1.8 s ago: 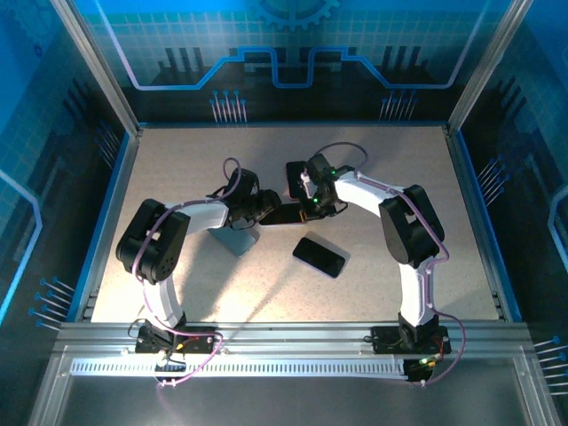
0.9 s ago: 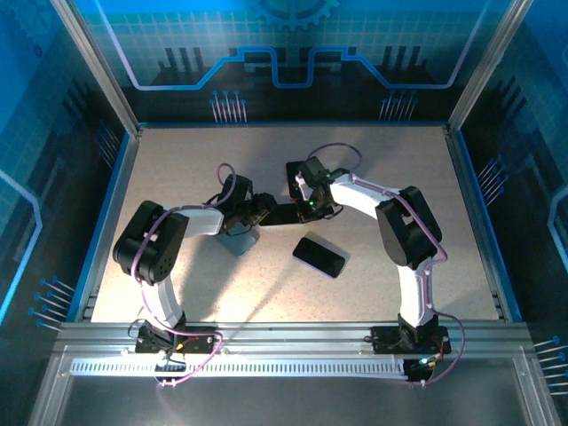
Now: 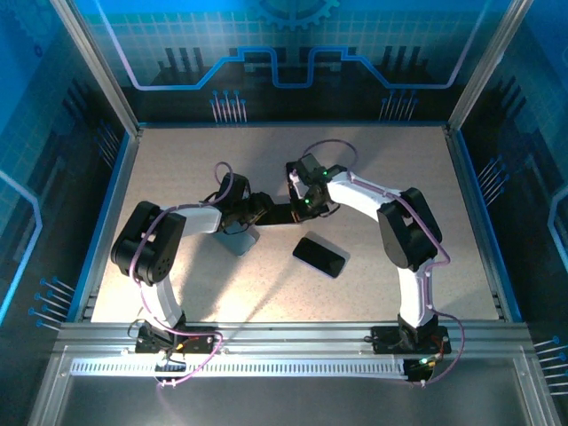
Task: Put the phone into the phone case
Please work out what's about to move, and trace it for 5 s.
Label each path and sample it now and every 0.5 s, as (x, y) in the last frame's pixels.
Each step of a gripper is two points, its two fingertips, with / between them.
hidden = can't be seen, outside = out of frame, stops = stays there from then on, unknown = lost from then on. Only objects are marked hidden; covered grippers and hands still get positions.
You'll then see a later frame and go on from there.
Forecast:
robot's left gripper: (261, 213)/(270, 206) (261, 213)/(270, 206) (261, 213)/(270, 206) (261, 213)/(270, 206) (261, 213)/(270, 206) (259, 210)/(269, 203) (251, 206)/(262, 199) (252, 207)/(262, 200) stops
robot's right gripper: (298, 218)/(299, 218) (298, 209)/(299, 209) (300, 221)/(301, 220) (300, 222)/(300, 222) (300, 227)/(301, 227) (294, 229)/(295, 229) (284, 194)/(284, 194) (292, 212)/(293, 212) (293, 214)/(294, 214) (293, 214)/(294, 214) (294, 218)/(294, 218)

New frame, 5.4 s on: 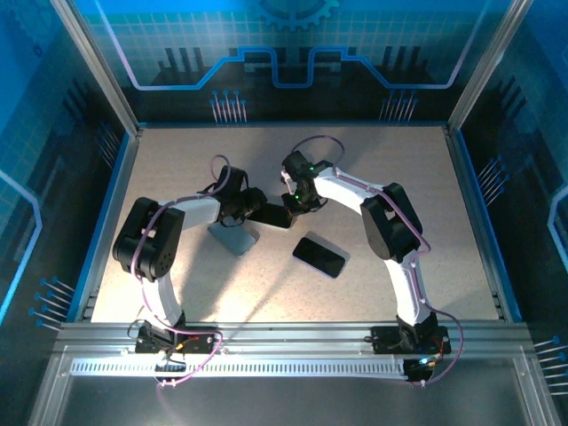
black phone with pale rim: (270, 215) (269, 214) (270, 214) (270, 214) (271, 214) (271, 214) (271, 213) (270, 203) (270, 201) (270, 199) (264, 188)
robot's left gripper: (254, 209)/(264, 202) (255, 207)/(264, 200) (255, 207)/(265, 200) (255, 207)/(265, 199) (255, 207)/(265, 199) (256, 206)/(265, 199) (257, 204)/(266, 197) (269, 183)/(279, 177) (256, 176)/(266, 169) (238, 198)/(247, 190) (236, 205)/(246, 197)
robot's right gripper: (293, 219)/(294, 219) (295, 220)/(296, 220) (294, 204)/(294, 204) (294, 212)/(295, 212) (295, 214)/(295, 214) (295, 221)/(295, 221) (293, 220)/(293, 220) (278, 219)/(279, 219) (271, 219)/(272, 219) (268, 232)/(268, 232) (266, 215)/(266, 215)

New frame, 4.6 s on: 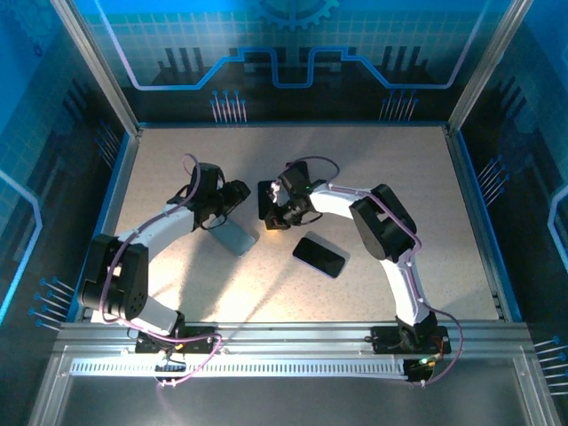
black phone with pale rim: (270, 199) (263, 185) (259, 181) stops
robot's left gripper: (237, 201)/(247, 192) (236, 205)/(246, 197) (231, 214)/(241, 205) (243, 236)/(255, 230) (276, 257)/(287, 254) (296, 258)/(306, 254) (300, 252)/(310, 248) (284, 233)/(294, 228) (271, 241)/(281, 236) (270, 241)/(279, 236) (269, 246)/(283, 239)
robot's right gripper: (267, 229)/(267, 229) (264, 211)/(265, 211) (259, 206)/(260, 206) (279, 212)/(293, 210) (318, 244)/(339, 241) (321, 255)/(342, 254) (319, 263)/(341, 260) (312, 257)/(337, 247) (312, 265)/(335, 251) (312, 264)/(329, 252) (312, 263)/(327, 251)

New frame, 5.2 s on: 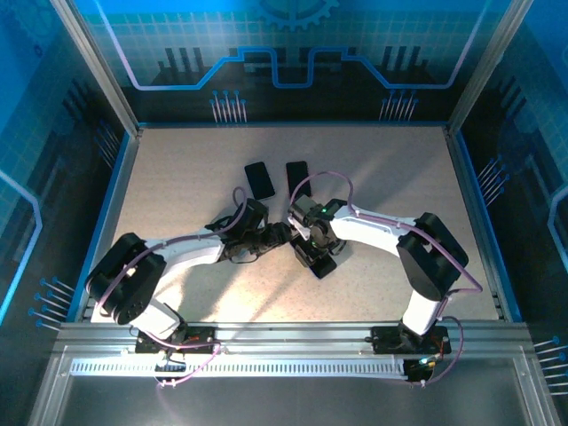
black phone with blue rim: (313, 256) (304, 256) (301, 251) (296, 249) (288, 231) (280, 214) (278, 203) (281, 201) (281, 200) (280, 203) (280, 206)
robot's left gripper: (275, 244)/(290, 237) (284, 243)/(295, 237) (291, 234)/(295, 232) (290, 230)/(292, 229) (277, 213)/(279, 212) (260, 194)/(262, 193) (259, 188)/(260, 187) (264, 189)/(265, 187) (262, 188)/(263, 186) (257, 199)/(264, 193) (253, 205)/(264, 196)
robot's right gripper: (307, 260)/(322, 249) (297, 259)/(312, 250) (295, 255)/(309, 247) (291, 252)/(311, 243) (299, 228)/(320, 229) (296, 205)/(308, 212) (294, 203)/(302, 212) (294, 201)/(297, 206) stops

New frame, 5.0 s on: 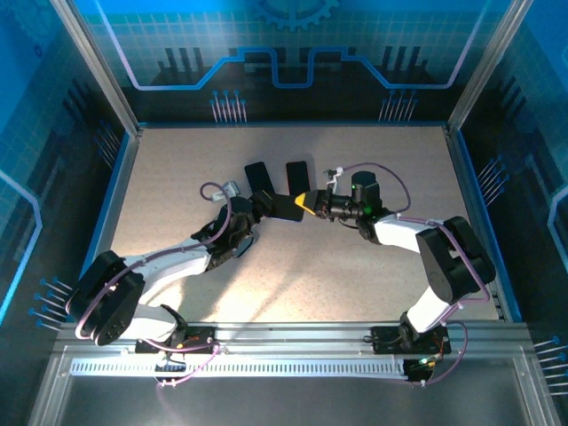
black phone with blue rim: (280, 206) (280, 209) (287, 209) (299, 209) (308, 216) (308, 228) (294, 239) (288, 238) (288, 241) (284, 240) (280, 239)
light blue phone case: (232, 234) (232, 234) (232, 234) (239, 236) (256, 239) (264, 241) (264, 241) (265, 241) (273, 242) stops
robot's left gripper: (253, 205)/(264, 196) (240, 206)/(252, 196) (235, 228)/(241, 224) (247, 241)/(250, 240) (276, 243)/(278, 243) (252, 212)/(255, 210) (231, 227)/(234, 225) (240, 230)/(242, 229) (247, 237)/(249, 235) (237, 234)/(239, 232) (237, 238)/(239, 237)
robot's right gripper: (298, 201)/(298, 202) (298, 204)/(298, 204) (306, 202)/(307, 203) (317, 201)/(317, 202) (329, 208)/(329, 209) (330, 218)/(331, 219) (307, 229)/(309, 230) (304, 227)/(305, 228) (303, 230)/(304, 231) (295, 229)/(296, 230) (293, 230)/(293, 231)

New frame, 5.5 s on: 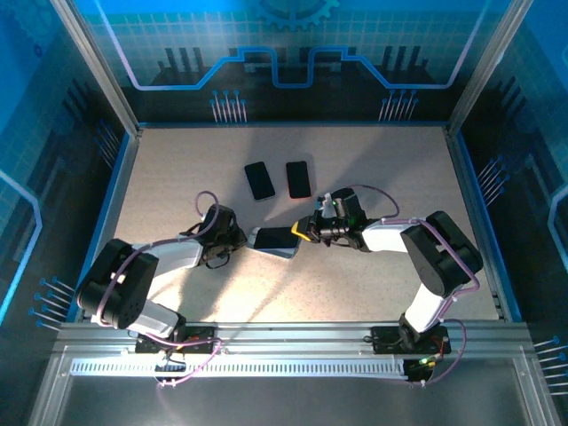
robot's left gripper: (240, 240)/(242, 238) (243, 239)/(245, 238) (247, 239)/(249, 238) (245, 239)/(248, 237) (248, 232)/(250, 230) (248, 229)/(250, 228) (240, 227)/(243, 225) (243, 228)/(246, 227) stops
robot's right gripper: (294, 231)/(295, 231) (295, 231)/(296, 232) (292, 229)/(293, 230) (290, 228)/(292, 229) (289, 228)/(290, 229) (289, 228)/(290, 228) (289, 228)/(290, 229) (289, 227)/(290, 228) (288, 227)/(290, 227) (288, 225)/(291, 227) (281, 223)/(296, 229)

